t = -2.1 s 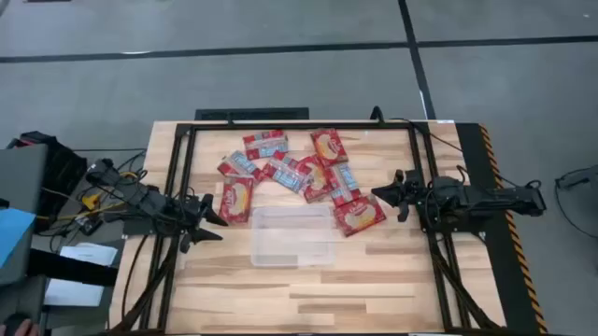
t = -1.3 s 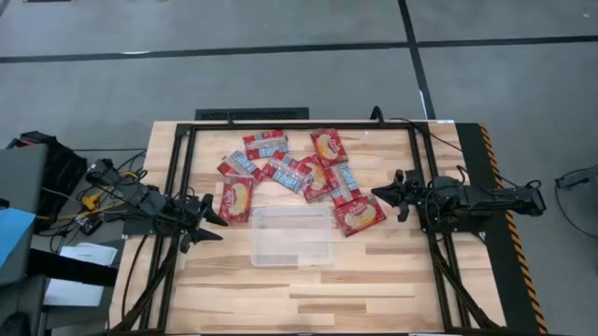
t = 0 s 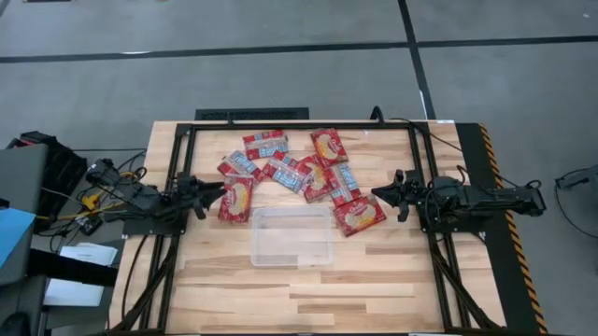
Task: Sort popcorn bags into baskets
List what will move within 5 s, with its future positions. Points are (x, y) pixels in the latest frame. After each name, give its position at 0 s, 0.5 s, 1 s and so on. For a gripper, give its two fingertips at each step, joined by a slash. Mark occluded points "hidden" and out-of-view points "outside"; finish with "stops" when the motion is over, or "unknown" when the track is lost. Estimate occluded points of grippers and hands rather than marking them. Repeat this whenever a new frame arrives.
robot's left gripper: (224, 182)/(226, 189) (225, 184)/(224, 185) (226, 182)/(223, 180) (237, 189)/(235, 187) (237, 180)/(235, 179) (235, 172)/(233, 170) (235, 172)/(234, 171) (236, 173)/(235, 173) (238, 177)/(238, 177) stops
robot's right gripper: (371, 192)/(371, 190) (371, 191)/(371, 190) (372, 189)/(371, 188) (377, 199)/(376, 198) (390, 171)/(389, 169) (390, 162)/(392, 160) (387, 174)/(390, 169) (365, 192)/(367, 173) (370, 206)/(368, 189) (371, 215)/(368, 200) (372, 209)/(372, 208)

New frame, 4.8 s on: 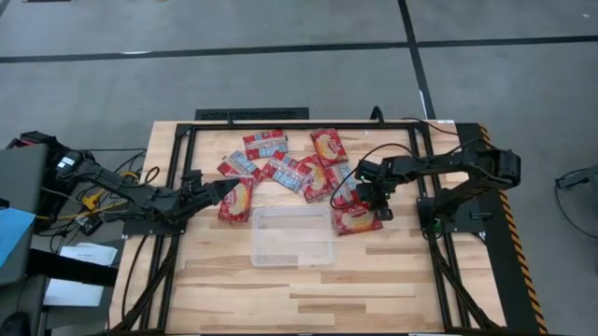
red popcorn bag: (357, 217) (355, 210) (345, 189) (318, 203) (305, 219) (308, 230) (310, 234) (310, 237) stops
robot's right gripper: (371, 212)/(369, 206) (373, 204)/(373, 204) (367, 178)/(367, 177) (332, 173)/(332, 173) (317, 202)/(317, 202) (310, 209)/(309, 209) (312, 212)/(309, 211) (313, 217)/(306, 213) (328, 185)/(328, 176) (290, 162)/(294, 147) (307, 168)/(312, 154)

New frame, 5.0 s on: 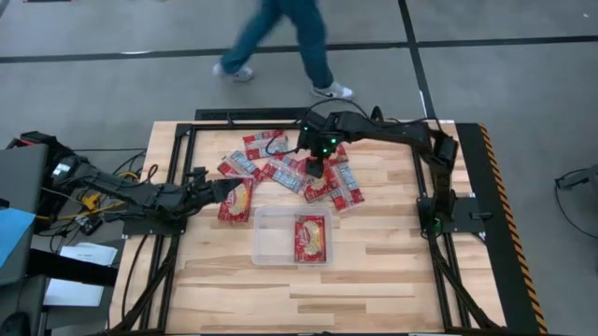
red popcorn bag: (287, 172) (287, 172) (288, 172) (290, 174) (290, 175) (288, 171) (286, 168) (286, 168) (289, 168) (292, 167) (288, 185)
robot's left gripper: (241, 178)/(243, 178) (254, 162)/(261, 164) (268, 159)/(280, 163) (272, 167)/(284, 170) (276, 172)/(278, 172) (279, 164)/(279, 164) (283, 156)/(283, 156) (286, 163)/(286, 163) (288, 169)/(288, 169) (286, 166)/(287, 167) (264, 147)/(263, 151)
robot's right gripper: (307, 168)/(312, 154) (328, 160)/(334, 145) (337, 155)/(344, 141) (337, 163)/(343, 149) (337, 165)/(343, 151) (324, 161)/(330, 147) (304, 154)/(307, 137) (294, 169)/(293, 153) (292, 176)/(290, 166) (293, 169)/(293, 168) (294, 190)/(294, 189)

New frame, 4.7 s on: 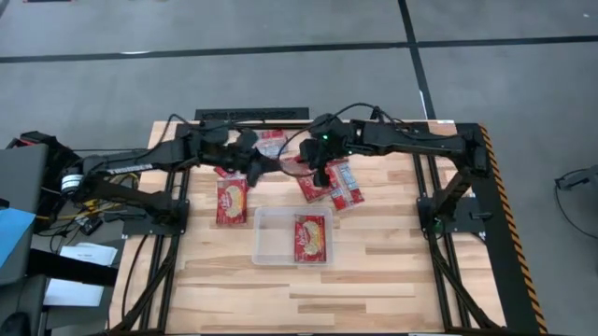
red popcorn bag: (293, 167) (285, 196) (277, 225) (270, 238) (266, 228) (270, 232) (275, 240) stops
robot's left gripper: (279, 162)/(280, 165) (250, 137)/(249, 141) (235, 143)/(232, 146) (236, 149)/(235, 153) (236, 149)/(236, 153) (236, 150)/(236, 155) (235, 155)/(237, 160) (218, 183)/(230, 186) (221, 198)/(233, 197) (224, 200)/(235, 199) (230, 201)/(231, 201)
robot's right gripper: (298, 164)/(298, 162) (285, 217)/(285, 216) (276, 246)/(276, 244) (273, 238)/(273, 235) (274, 230)/(271, 222) (278, 246)/(272, 232) (286, 249)/(282, 234) (310, 208)/(313, 192) (314, 213)/(315, 197) stops

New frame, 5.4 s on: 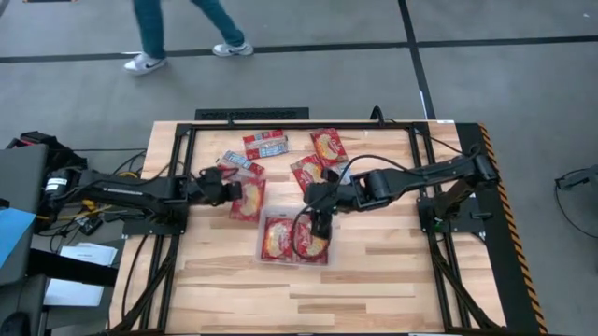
red popcorn bag: (248, 199) (249, 173) (251, 173) (252, 176) (255, 177) (263, 180) (280, 189) (297, 211) (290, 227) (284, 234) (286, 235)
robot's left gripper: (242, 190)/(242, 190) (241, 164)/(241, 164) (246, 163)/(246, 163) (248, 167)/(248, 167) (246, 168)/(246, 168) (252, 171)/(253, 171) (247, 172)/(250, 177) (243, 169)/(247, 176) (241, 171)/(246, 177) stops
robot's right gripper: (301, 212)/(304, 199) (271, 192)/(278, 179) (262, 182)/(271, 170) (266, 185)/(274, 172) (265, 183)/(274, 169) (264, 184)/(267, 179) (287, 182)/(288, 181) (299, 217)/(300, 216) (288, 230)/(289, 229) (280, 239)/(282, 237) (281, 244)/(288, 235)

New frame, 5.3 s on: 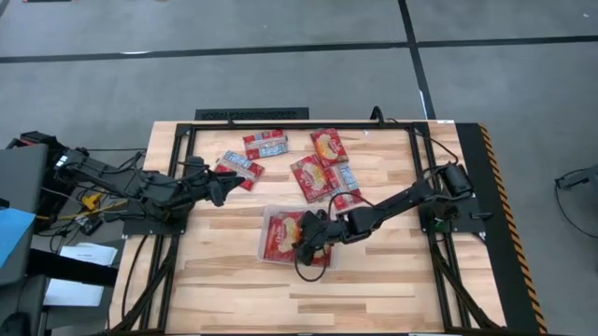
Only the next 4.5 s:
robot's left gripper: (237, 171)/(244, 178) (237, 172)/(244, 178) (236, 173)/(244, 179) (235, 174)/(243, 180) (224, 170)/(237, 176) (215, 154)/(232, 157) (215, 157)/(230, 160) (225, 167)/(236, 170) (229, 171)/(230, 171) (227, 159)/(227, 159)
robot's right gripper: (291, 244)/(298, 233) (294, 240)/(298, 227) (313, 243)/(315, 237) (298, 246)/(299, 241) (299, 238)/(300, 233) (309, 224)/(310, 219) (321, 230)/(322, 224) (321, 228)/(322, 222) (318, 225)/(320, 219) (295, 213)/(295, 208)

